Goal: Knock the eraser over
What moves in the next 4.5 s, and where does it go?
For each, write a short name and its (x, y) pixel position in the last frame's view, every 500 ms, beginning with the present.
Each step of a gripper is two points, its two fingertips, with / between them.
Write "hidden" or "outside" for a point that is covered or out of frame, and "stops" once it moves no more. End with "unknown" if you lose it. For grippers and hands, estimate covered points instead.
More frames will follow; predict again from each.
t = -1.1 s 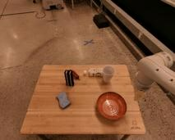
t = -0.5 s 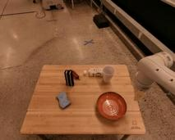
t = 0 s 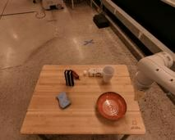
robot's right gripper: (134, 99)/(130, 83) (134, 99)/(130, 83) (134, 99)/(130, 83) (130, 97)/(126, 81) (121, 95)/(115, 80) (108, 91)/(101, 77) (95, 89)/(88, 76) (87, 88)/(80, 76) (81, 87)/(74, 76) (76, 86)/(69, 75)

